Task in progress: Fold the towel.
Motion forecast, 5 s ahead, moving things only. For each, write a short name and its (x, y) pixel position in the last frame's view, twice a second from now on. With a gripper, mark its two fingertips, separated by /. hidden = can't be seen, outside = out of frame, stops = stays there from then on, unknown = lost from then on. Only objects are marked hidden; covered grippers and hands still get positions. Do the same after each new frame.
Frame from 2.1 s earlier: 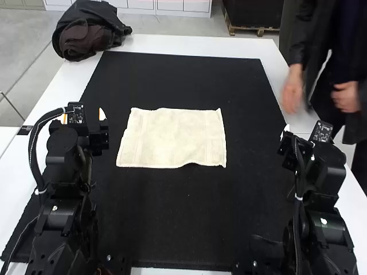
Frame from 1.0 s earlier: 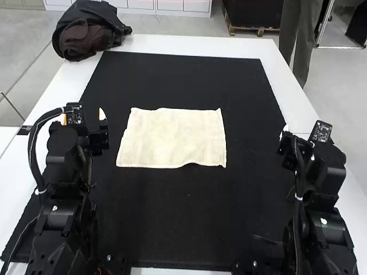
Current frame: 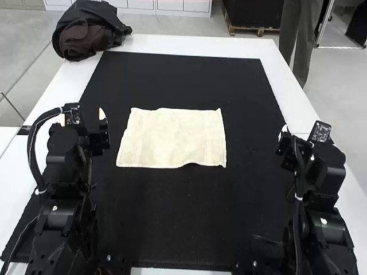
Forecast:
robot's left gripper: (69, 117)/(101, 111) (69, 117)/(101, 111) (69, 117)/(101, 111) (69, 117)/(101, 111) (69, 117)/(101, 111) (69, 117)/(101, 111) (57, 93)/(93, 90) (55, 31)/(93, 33) (81, 69)/(109, 69) (103, 116)/(126, 118) (114, 120)/(135, 120)
robot's right gripper: (287, 126)/(317, 135) (287, 126)/(317, 135) (287, 126)/(317, 135) (287, 126)/(317, 134) (287, 125)/(317, 134) (287, 126)/(317, 134) (292, 109)/(327, 109) (298, 52)/(335, 48) (271, 97)/(296, 98) (256, 99)/(280, 98) (235, 112)/(255, 111)

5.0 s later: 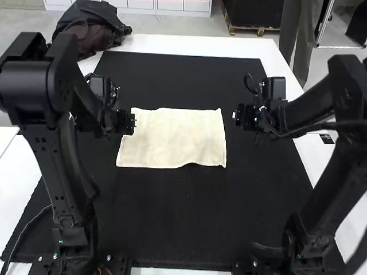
robot's left gripper: (114, 120)/(135, 120) (114, 118)/(135, 118) (116, 114)/(135, 114) (117, 119)/(136, 120) (117, 116)/(136, 117) (118, 121)/(137, 122) (119, 122)/(134, 123) (132, 122)/(132, 122) (129, 114)/(129, 114) (128, 115)/(128, 115) (127, 117)/(127, 117)
robot's right gripper: (235, 112)/(255, 111) (222, 113)/(241, 112) (213, 118)/(231, 117) (211, 120)/(228, 118) (210, 116)/(227, 114) (210, 119)/(227, 117) (215, 119)/(222, 118) (217, 119)/(217, 119) (217, 119)/(217, 119) (220, 110)/(220, 110) (221, 116)/(221, 116)

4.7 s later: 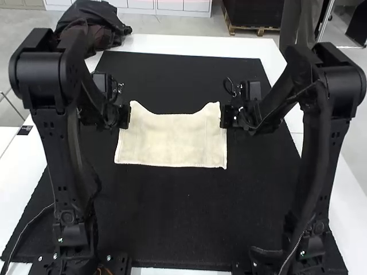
cream towel: (172, 138) (171, 141) (171, 142) (171, 146) (172, 151) stops
robot's left gripper: (128, 115)/(128, 115) (126, 119)/(126, 119) (124, 118)/(124, 118) (120, 126)/(120, 126) (120, 139)/(120, 139) (107, 143)/(128, 144) (101, 131)/(124, 133) (99, 123)/(123, 124) (97, 124)/(121, 125) (93, 123)/(117, 122) (87, 127)/(111, 124)
robot's right gripper: (221, 111)/(221, 111) (222, 118)/(222, 118) (224, 119)/(224, 119) (226, 132)/(226, 132) (227, 143)/(227, 143) (223, 155)/(237, 151) (227, 152)/(244, 149) (220, 143)/(237, 140) (215, 148)/(232, 144) (219, 151)/(228, 149) (221, 151)/(221, 151)

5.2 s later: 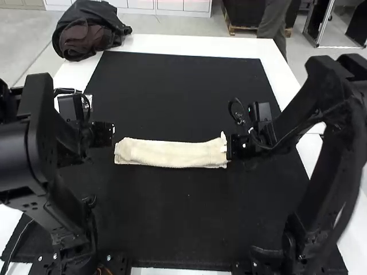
cream towel: (172, 153) (171, 148) (165, 147) (158, 148) (152, 149) (147, 149) (144, 150) stops
robot's left gripper: (87, 127)/(111, 125) (87, 127)/(111, 125) (85, 126)/(110, 124) (83, 127)/(108, 124) (68, 132)/(94, 127) (64, 133)/(91, 128) (65, 133)/(91, 128) (65, 134)/(92, 129) (65, 133)/(92, 128) (65, 133)/(92, 128) (64, 129)/(91, 124)
robot's right gripper: (223, 147)/(223, 147) (219, 126)/(219, 126) (196, 125)/(196, 125) (172, 126)/(172, 126) (154, 133)/(154, 133) (139, 130)/(139, 130) (127, 129)/(130, 128) (113, 113)/(127, 108) (137, 117)/(137, 117) (134, 130)/(134, 130) (135, 149)/(135, 149)

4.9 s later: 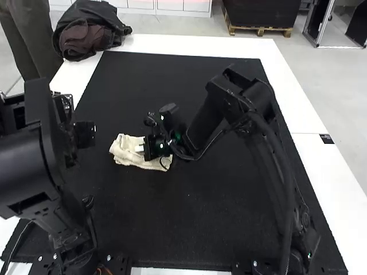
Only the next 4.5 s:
robot's left gripper: (64, 128)/(91, 124) (65, 129)/(92, 124) (69, 105)/(95, 101) (92, 68)/(118, 66) (83, 44)/(115, 43) (61, 42)/(99, 40) (43, 25)/(85, 22) (50, 47)/(93, 50) (64, 94)/(98, 92) (69, 117)/(101, 112)
robot's right gripper: (136, 144)/(136, 144) (135, 146)/(135, 146) (153, 66)/(153, 66) (195, 25)/(195, 25) (242, 3)/(255, 7) (289, 30)/(313, 30) (306, 33)/(337, 35) (302, 56)/(338, 59) (276, 111)/(307, 109) (269, 131)/(298, 128)

